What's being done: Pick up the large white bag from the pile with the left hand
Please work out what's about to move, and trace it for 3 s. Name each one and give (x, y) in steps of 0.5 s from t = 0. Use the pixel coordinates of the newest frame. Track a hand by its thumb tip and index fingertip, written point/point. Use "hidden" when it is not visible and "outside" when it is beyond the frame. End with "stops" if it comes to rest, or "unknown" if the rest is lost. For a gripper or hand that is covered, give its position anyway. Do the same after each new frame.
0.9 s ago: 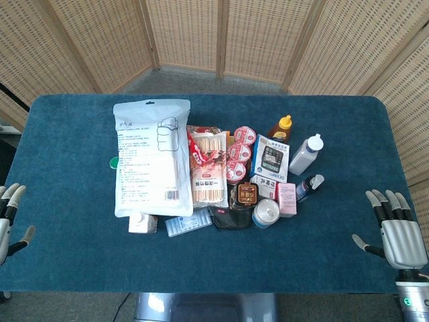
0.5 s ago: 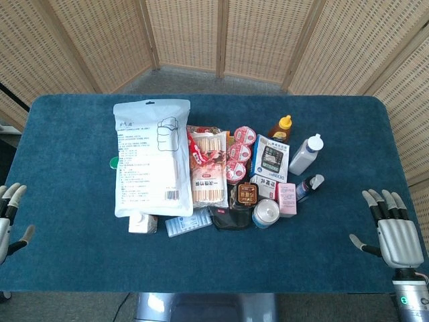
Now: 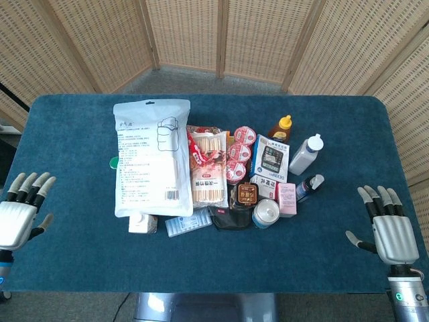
large white bag: (153, 158) (153, 158) (153, 158) (162, 155) (166, 150) (166, 145) (156, 133)
left robot hand: (51, 215)/(54, 178) (86, 202)/(98, 171) (115, 194)/(127, 169) (135, 188)/(152, 165) (149, 182)/(167, 163) (150, 169)/(167, 152) (137, 154)/(151, 136)
right robot hand: (347, 232)/(359, 188) (356, 235)/(371, 192) (363, 240)/(382, 196) (370, 243)/(390, 200) (371, 245)/(392, 202) (371, 245)/(393, 203) (368, 243)/(389, 201)

